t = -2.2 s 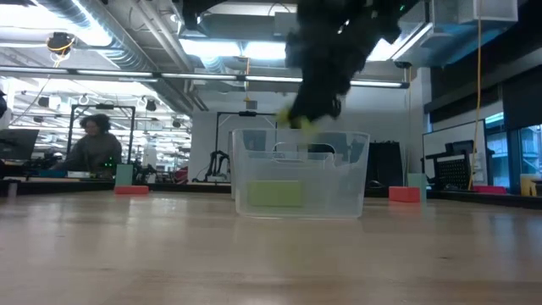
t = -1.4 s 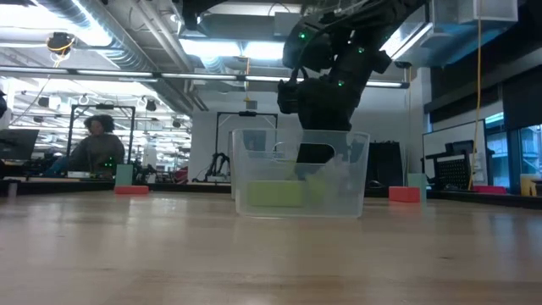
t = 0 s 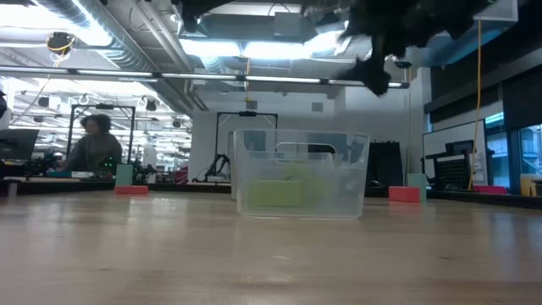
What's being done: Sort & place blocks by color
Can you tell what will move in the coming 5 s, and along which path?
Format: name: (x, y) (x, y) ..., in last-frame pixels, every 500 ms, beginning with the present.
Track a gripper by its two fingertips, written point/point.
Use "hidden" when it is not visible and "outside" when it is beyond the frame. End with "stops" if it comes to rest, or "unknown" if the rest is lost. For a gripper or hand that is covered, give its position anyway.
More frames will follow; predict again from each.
robot's left gripper: outside outside outside outside (192, 93)/(200, 89) (147, 160)/(152, 162) (142, 174)/(147, 177) (143, 178)/(147, 181) (141, 180)/(147, 183) (132, 188)/(137, 191) (135, 189)/(137, 191)
robot's right gripper: (333, 37)/(331, 76) outside/(320, 0) outside/(320, 1) outside/(320, 1) outside/(320, 1) outside/(320, 4) stops

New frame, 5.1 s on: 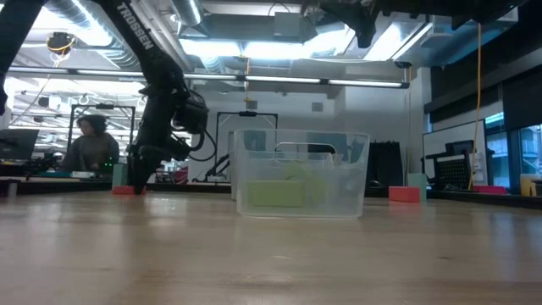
flat red block: (129, 190) (197, 136) (243, 16) (244, 11) (254, 61) (265, 111) (275, 161) hidden hidden hidden hidden
robot's left gripper: (135, 189)/(138, 191) (198, 138)/(203, 137) (244, 15)/(246, 4) (244, 8)/outside (244, 8)/outside (274, 81)/(277, 76) (270, 165)/(274, 163) (266, 181)/(270, 180) (264, 181)/(271, 181) (283, 121)/(290, 115) outside

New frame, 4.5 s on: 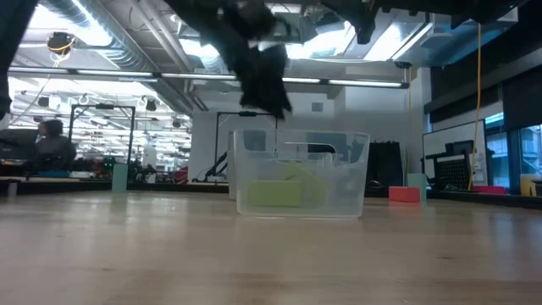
robot's left gripper: (283, 121)/(290, 115) outside outside outside outside outside stops
robot's right gripper: outside/(320, 1) outside/(320, 1) outside/(320, 1) outside/(320, 1) outside/(322, 32) (380, 125)/(402, 129) (400, 149)/(424, 151) (401, 141)/(425, 144) (398, 153)/(424, 156) (390, 178)/(417, 185) (390, 198)/(417, 201)

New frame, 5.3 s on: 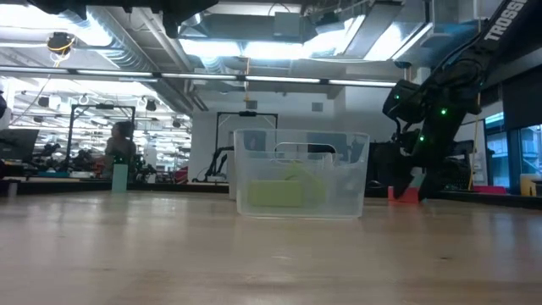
thick red block: (403, 194) (392, 165) (368, 80) (354, 32) (351, 26) (334, 70) (308, 147) hidden hidden hidden hidden
robot's right gripper: (394, 198)/(417, 200) (390, 174)/(400, 177) (361, 73)/(364, 85) (353, 32)/(353, 47) (350, 13)/(349, 28) (322, 52)/(325, 63) (305, 151)/(313, 154) (300, 172)/(309, 175) (298, 172)/(312, 176) (299, 116)/(310, 126) outside/(332, 17)

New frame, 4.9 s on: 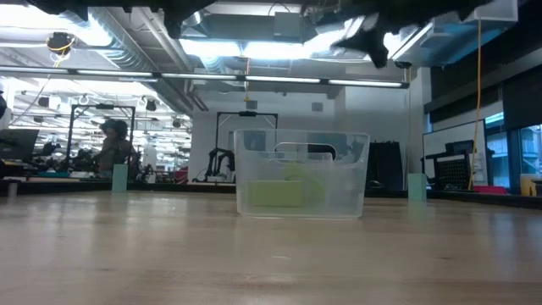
robot's right gripper: (328, 21)/(330, 46) outside outside/(336, 0) outside outside outside outside outside outside (376, 34)/(373, 50) (289, 12)/(287, 29)

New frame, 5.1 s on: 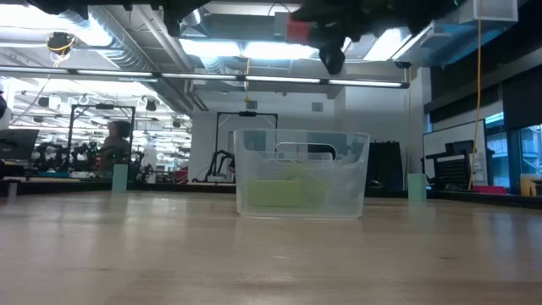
red cube: (297, 30) (295, 3) (293, 1) (294, 4) (295, 13) (296, 25) (275, 68) (284, 156) hidden hidden hidden
robot's right gripper: (292, 21)/(290, 38) outside/(289, 7) outside/(288, 3) outside/(288, 6) (291, 2)/(289, 19) (291, 16)/(290, 31) (269, 64)/(272, 73) (271, 159)/(280, 164) (277, 177)/(288, 182) (275, 174)/(288, 180) (277, 106)/(286, 116)

